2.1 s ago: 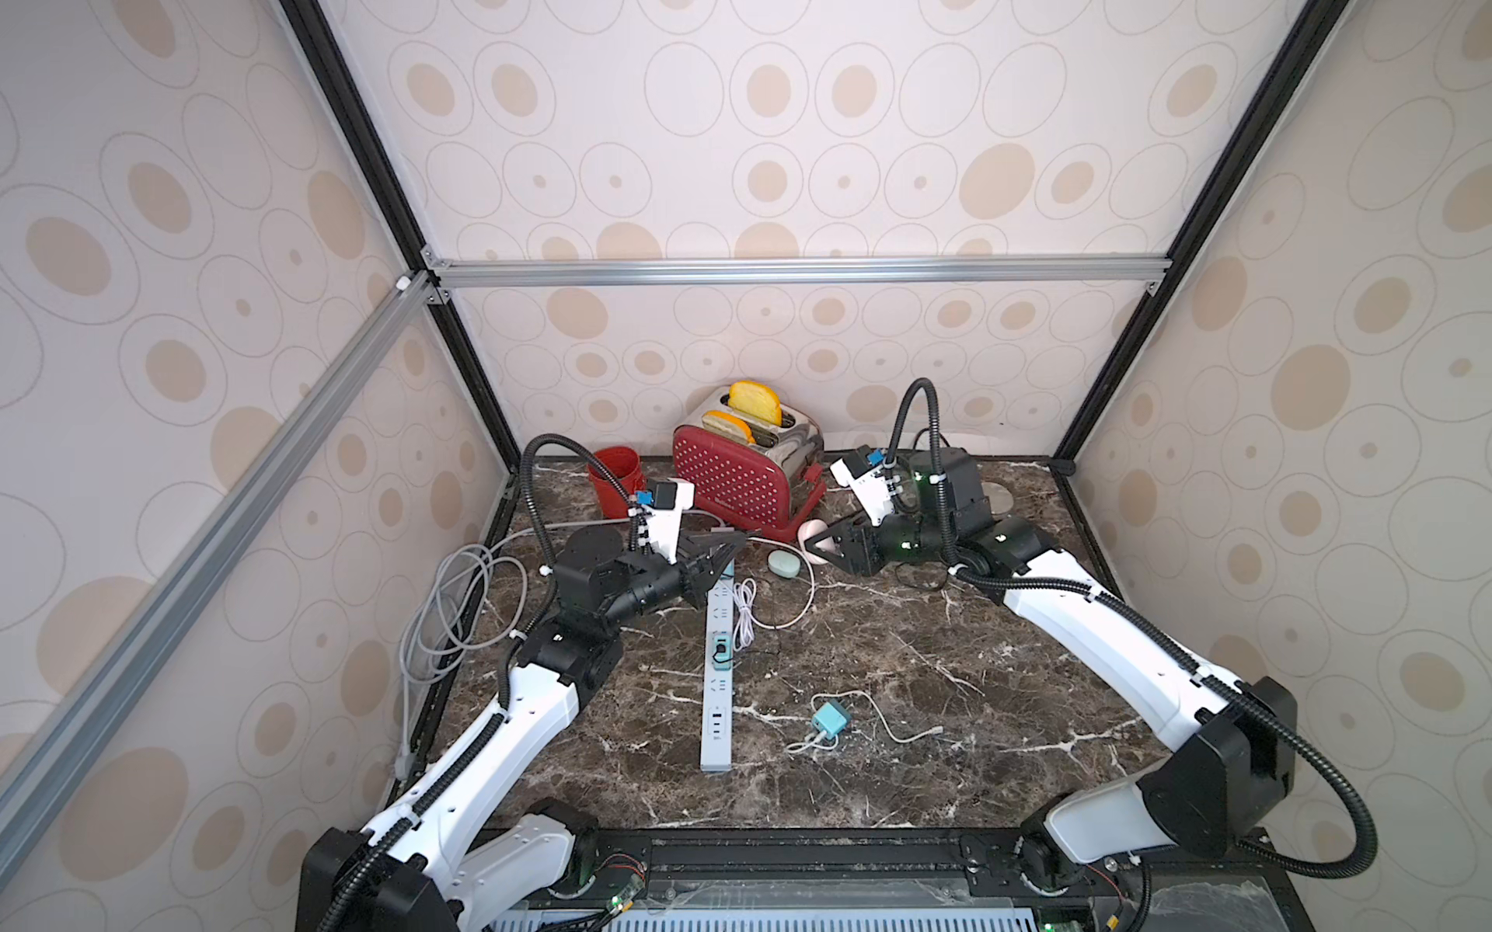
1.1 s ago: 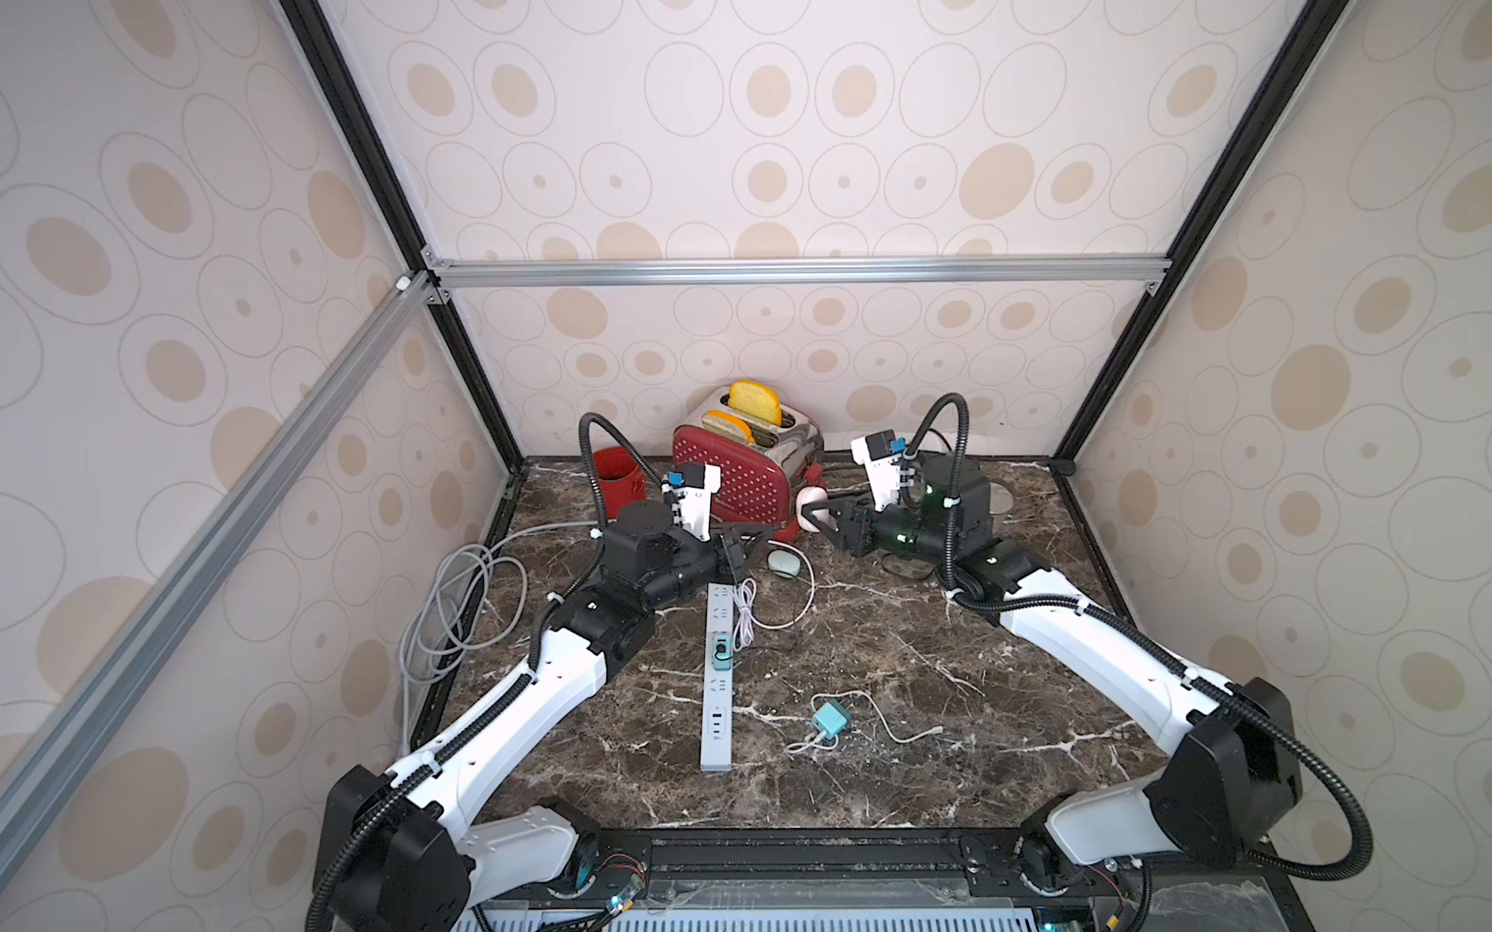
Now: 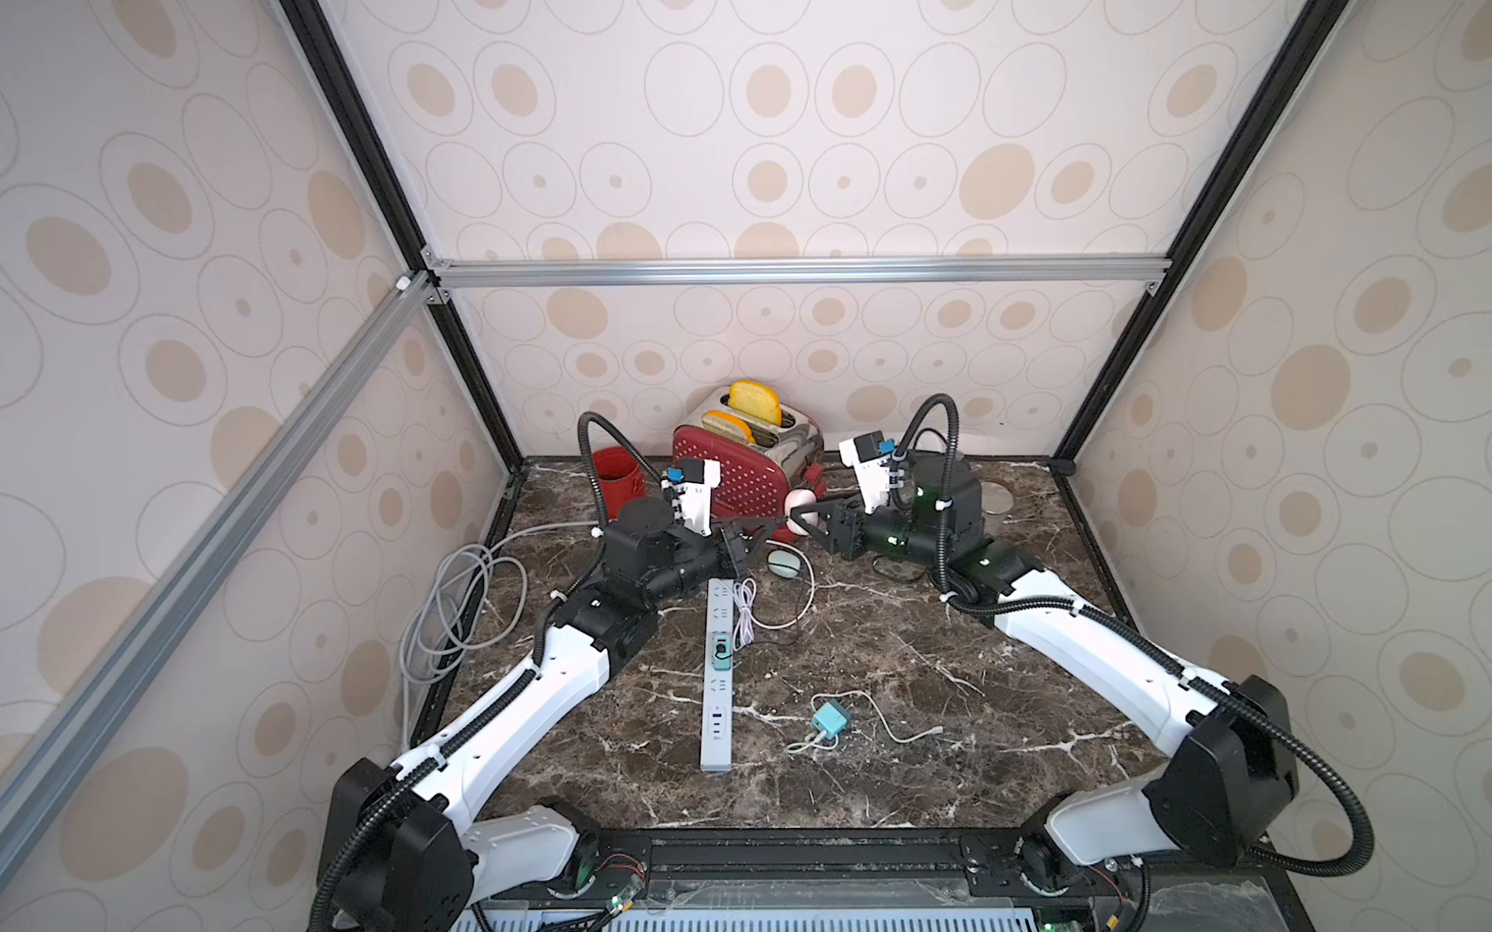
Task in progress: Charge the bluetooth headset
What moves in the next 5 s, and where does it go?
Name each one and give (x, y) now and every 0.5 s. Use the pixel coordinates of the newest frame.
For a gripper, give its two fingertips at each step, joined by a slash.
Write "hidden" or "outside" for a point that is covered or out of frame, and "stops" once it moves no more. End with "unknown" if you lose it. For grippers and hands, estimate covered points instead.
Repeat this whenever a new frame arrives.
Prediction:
pink earbud case: (800, 510) (796, 510) (795, 510) (795, 511) (797, 512) (797, 511) (794, 513) (794, 510) (769, 504) (714, 501) (672, 538)
black charging cable: (744, 596) (744, 596) (744, 596) (744, 596) (744, 596) (744, 596) (744, 596) (744, 596) (737, 596) (723, 598) (711, 609)
robot's left gripper: (773, 524)/(774, 524) (771, 525)/(772, 525) (770, 523)/(771, 523) (768, 521)/(769, 521) (767, 520)/(768, 520) (768, 521)/(769, 521) (767, 524)/(768, 523) (769, 520)/(770, 520) (768, 512)/(769, 512) (695, 504)/(696, 503) (652, 550)/(653, 549)
robot's right gripper: (793, 512)/(808, 505) (791, 513)/(805, 506) (790, 512)/(805, 505) (789, 512)/(803, 505) (793, 513)/(805, 506) (793, 510)/(805, 504) (786, 517)/(801, 510) (785, 513)/(801, 506) (781, 507)/(797, 501) (835, 514)/(869, 510) (884, 551)/(919, 555)

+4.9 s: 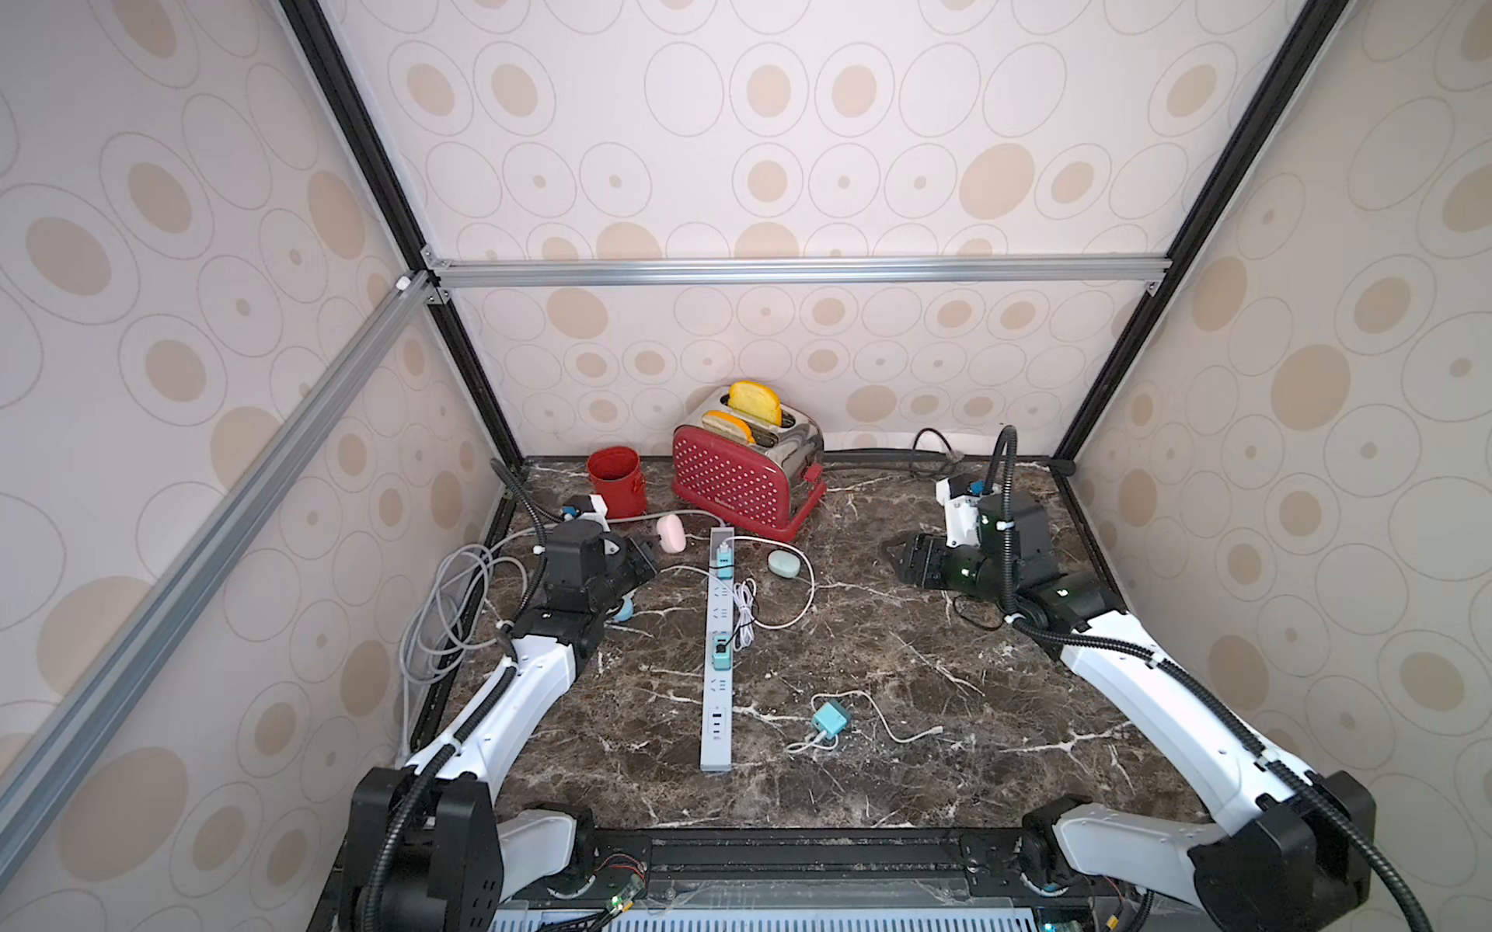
pink earbud case: (671, 534) (678, 566) (678, 579) stops
robot's left gripper: (652, 541)/(654, 540) (659, 572)/(660, 572) (663, 585)/(664, 584) (647, 600)/(669, 582) (610, 570)/(653, 555) (660, 539)/(700, 543) (675, 534)/(712, 539) (689, 568)/(722, 573) (687, 587)/(718, 589) stops
robot's right gripper: (885, 546)/(920, 549) (879, 568)/(913, 574) (876, 576)/(909, 583) (876, 596)/(907, 601) (908, 651)/(932, 654) (934, 720)/(960, 737) (868, 598)/(888, 601) (816, 557)/(834, 551) (781, 574)/(799, 555) (772, 574)/(791, 556) (775, 569)/(787, 557)

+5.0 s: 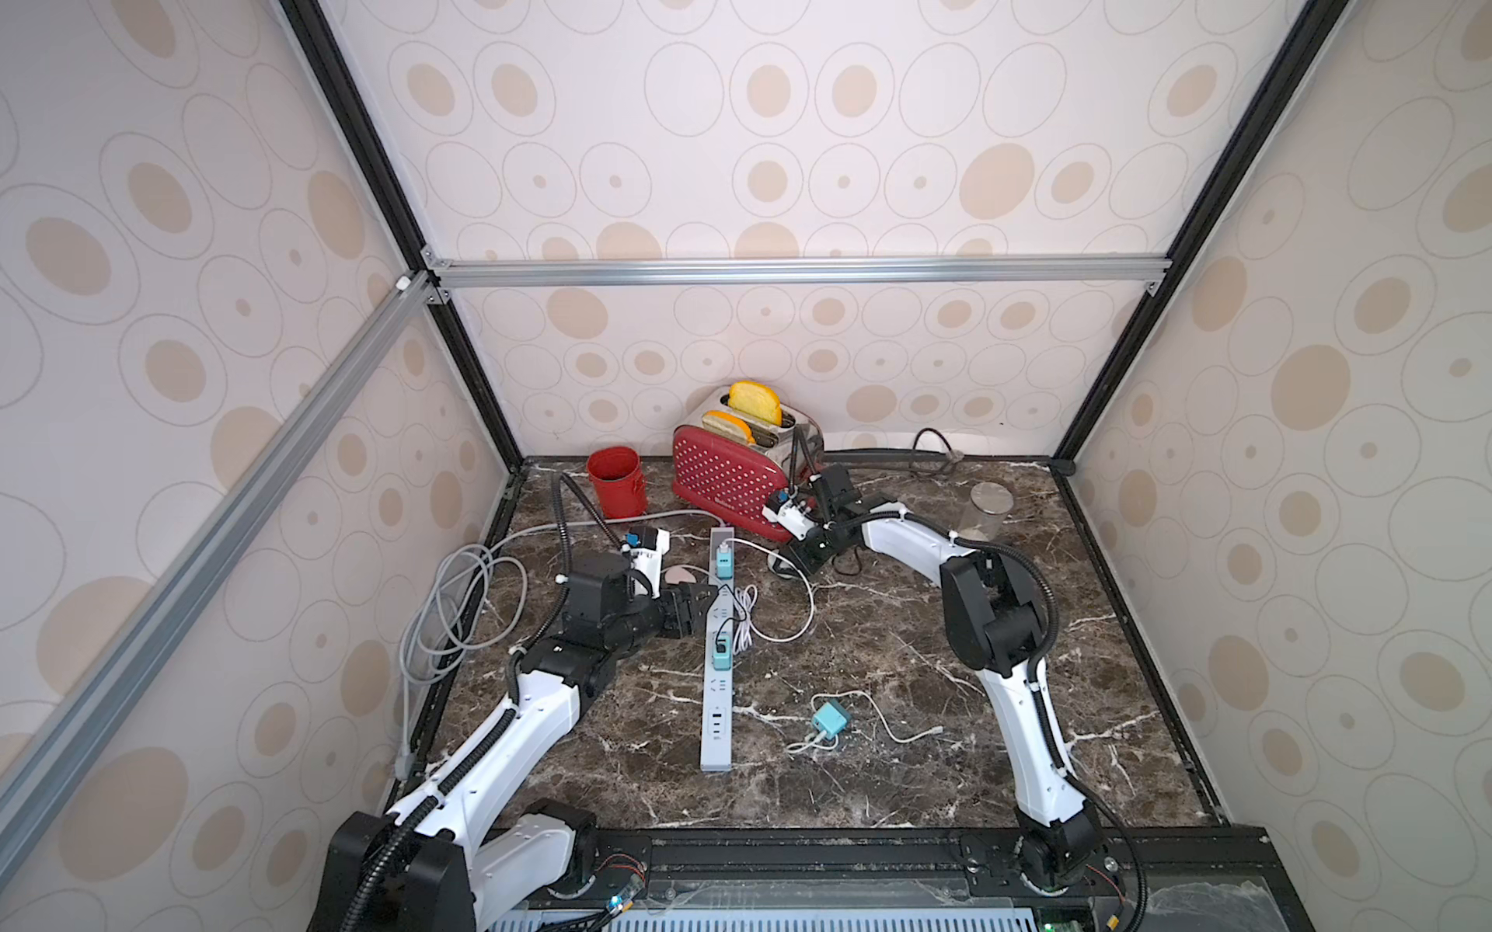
mint green earbud case: (783, 564) (833, 578) (923, 621) (976, 671) (988, 680) (993, 681) (998, 683) (998, 683) (998, 683) (998, 680) (993, 669)
robot's left gripper: (686, 590)/(717, 591) (692, 579)/(725, 584) (815, 608)/(838, 641) (887, 656)/(903, 696) (924, 703)/(934, 733) (930, 716)/(938, 732) (938, 726)/(944, 739) (928, 717)/(938, 735) (930, 722)/(937, 735) (929, 730)/(934, 740) (912, 722)/(913, 724)
robot's right gripper: (774, 569)/(787, 557) (825, 571)/(842, 567) (926, 629)/(949, 632) (971, 661)/(994, 673) (982, 669)/(1003, 684) (989, 668)/(1009, 685) (992, 671)/(1012, 689) (992, 669)/(1012, 687) (993, 669)/(1013, 687) (994, 668)/(1014, 686) (988, 657)/(1006, 673)

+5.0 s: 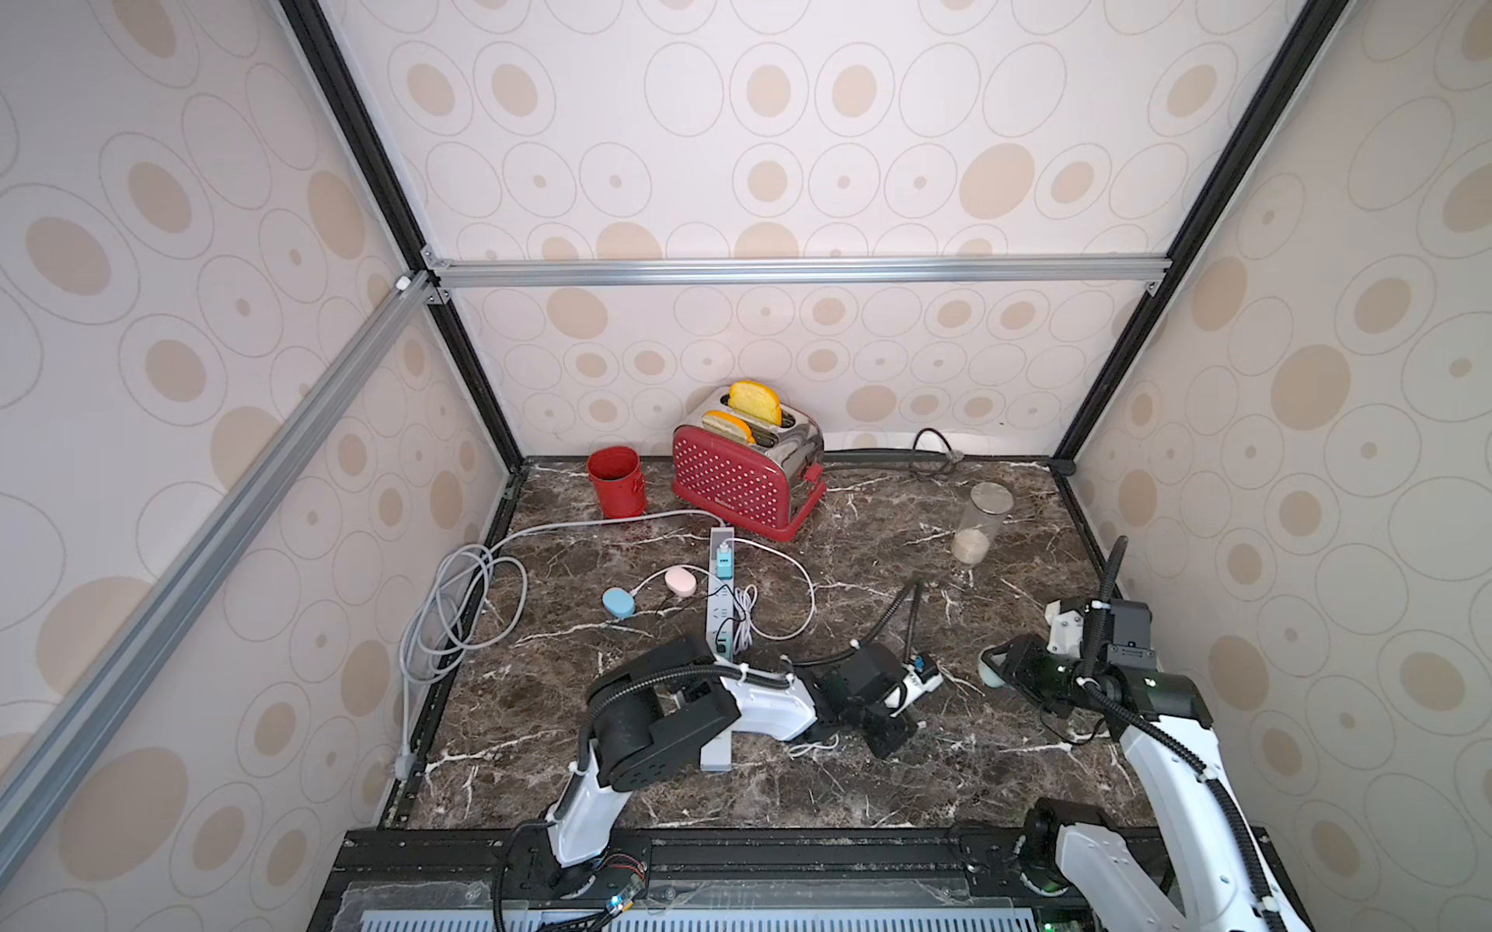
mint green earbud case: (993, 669) (951, 641) (906, 609) (881, 603) (874, 605) (874, 603) (872, 604) (870, 608) (874, 613) (869, 618) (884, 626)
white charging cable: (849, 722) (825, 699) stops
robot's left gripper: (912, 722)/(913, 724) (874, 642)/(875, 643) (847, 634)/(848, 634) (846, 633)/(847, 634) (844, 631)/(845, 631) (846, 626)/(847, 626) (847, 626)/(847, 626) (845, 628)/(846, 628) (846, 627)/(847, 627) (841, 628)/(842, 628) (779, 577)/(808, 581)
robot's right gripper: (988, 657)/(1006, 673) (945, 636)/(963, 644) (902, 607)/(917, 603) (870, 612)/(883, 601) (870, 611)/(883, 599) (871, 613)/(883, 600) (869, 613)/(881, 600) (862, 617)/(878, 602) (866, 623)/(882, 605) (858, 623)/(875, 607) (899, 616)/(921, 613)

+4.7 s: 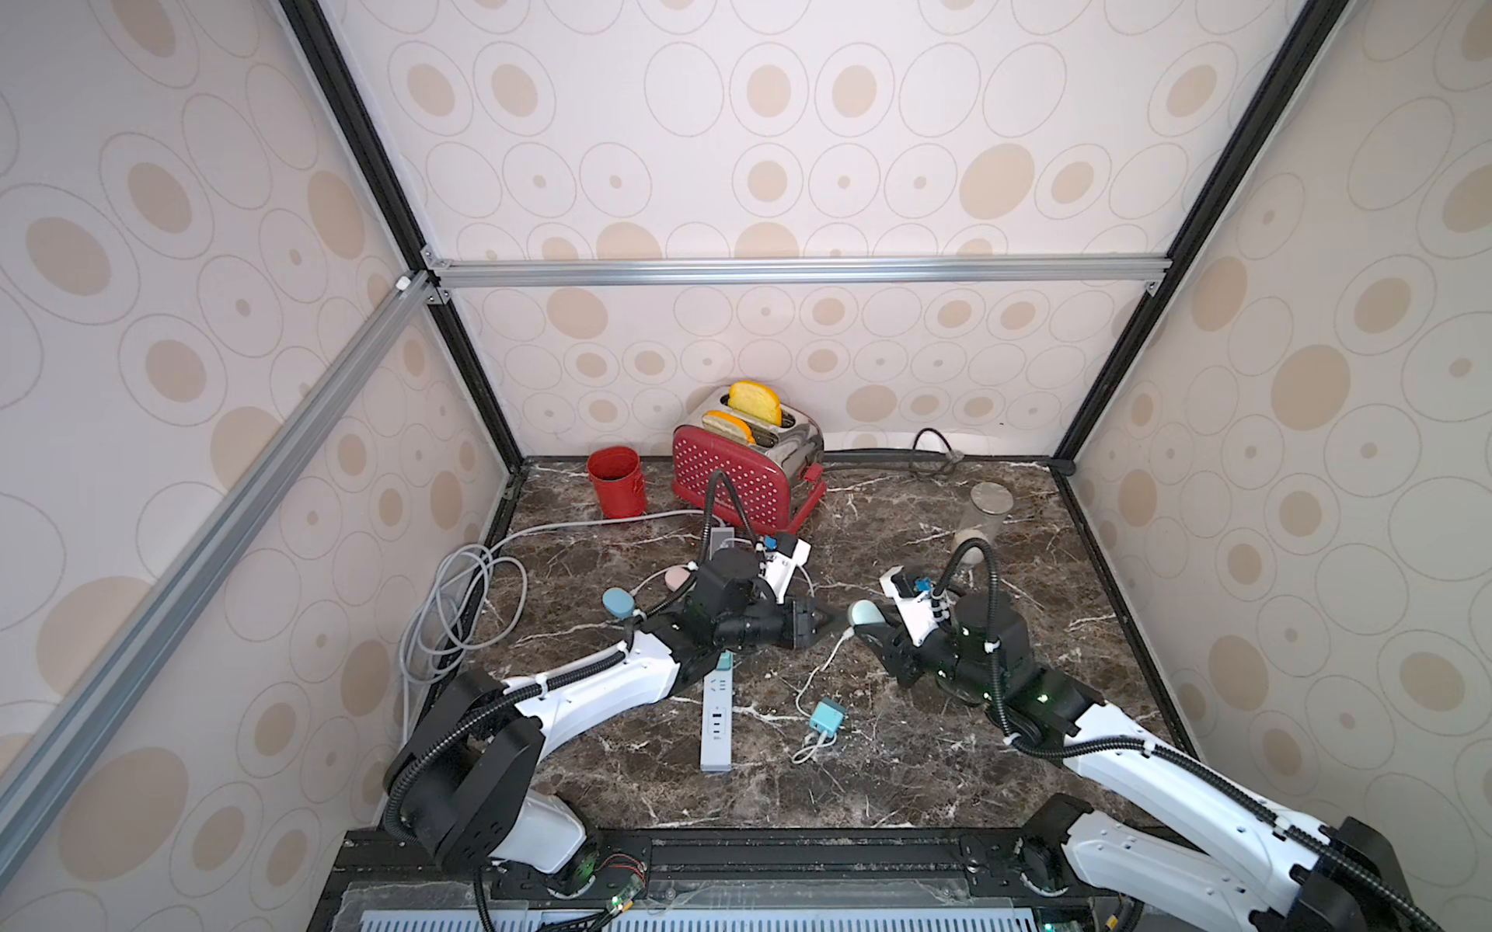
mint green earbud case: (867, 620) (895, 630) (923, 641) (921, 642) (920, 643) (918, 643) (918, 643) (918, 643) hidden hidden hidden
teal charger plug: (828, 718) (828, 718) (828, 718) hidden hidden hidden hidden (837, 596) (838, 589) (841, 581) (843, 575)
white charging cable: (818, 692) (829, 694) (839, 697) (841, 697) (843, 697) (844, 697) (845, 691) (855, 664) (858, 644) stops
robot's left gripper: (831, 613)/(841, 615) (765, 589)/(793, 596) (760, 629)/(801, 662) (803, 673)/(842, 713) (815, 690)/(851, 716) (810, 702)/(844, 728) (819, 710)/(839, 724) (816, 615)/(839, 619) (823, 586)/(844, 582) stops
robot's right gripper: (859, 625)/(878, 610) (909, 624)/(931, 624) (906, 632)/(941, 639) (929, 634)/(970, 643) (931, 647)/(972, 656) (934, 645)/(974, 656) (934, 642)/(972, 652) (904, 646)/(928, 649) (862, 645)/(880, 632) (844, 618)/(867, 609) (834, 596)/(856, 591)

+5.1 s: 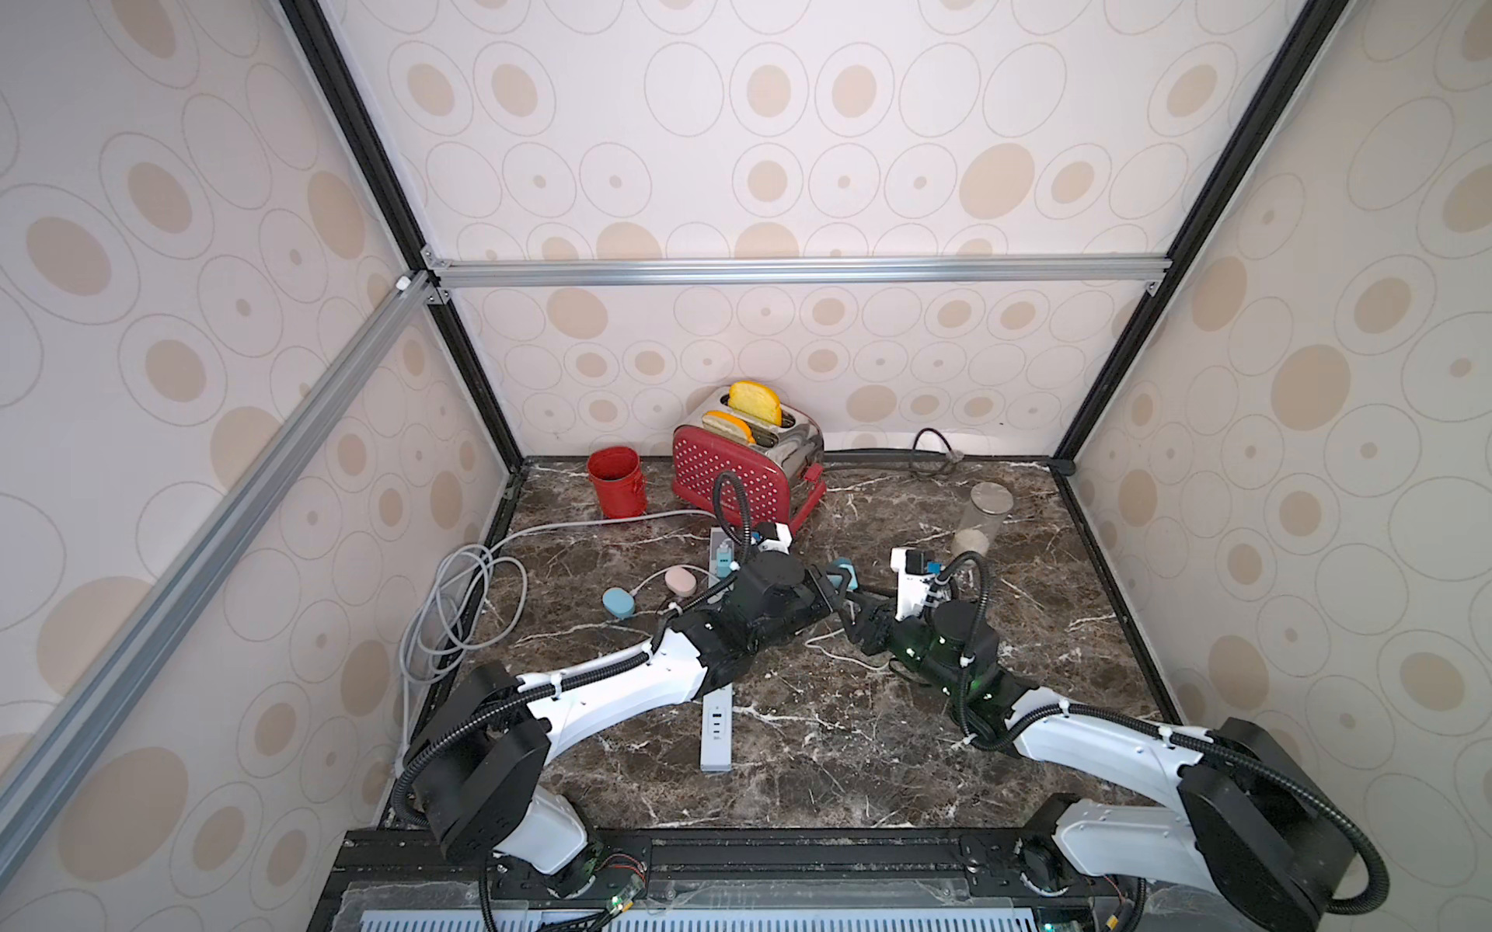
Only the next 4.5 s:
teal charger plug: (844, 573) (842, 566) (825, 557) (809, 549) (775, 544) (745, 561) (736, 578) (734, 585) (755, 584) (775, 583)
white charging cable: (849, 638) (846, 634) (844, 627) (842, 620) (830, 612) (809, 610) (798, 612) (795, 615) (809, 615) (822, 615)
black charging cable: hidden hidden hidden (711, 620) (711, 620) (711, 620) (711, 620) (711, 620) (733, 612) (756, 605)
white power strip: (718, 650) (718, 650) (718, 650) (718, 650) (718, 650) (718, 650) (718, 650) (718, 650) (748, 644) (777, 637)
robot's left gripper: (827, 583)/(844, 573) (828, 577)/(844, 565) (815, 570)/(830, 558) (687, 547)/(722, 532) (650, 615)/(692, 610) (653, 645)/(688, 638) (643, 642)/(677, 636) (684, 651)/(691, 650) (729, 658)/(731, 658) (759, 644)/(762, 644)
robot's right gripper: (832, 591)/(853, 587) (828, 577)/(844, 574) (822, 571)/(833, 567) (809, 565)/(821, 558) (776, 564)/(787, 558) (729, 550)/(743, 549) (714, 581)/(730, 582) (728, 586)/(743, 586) (747, 579)/(761, 579) (770, 575)/(784, 572)

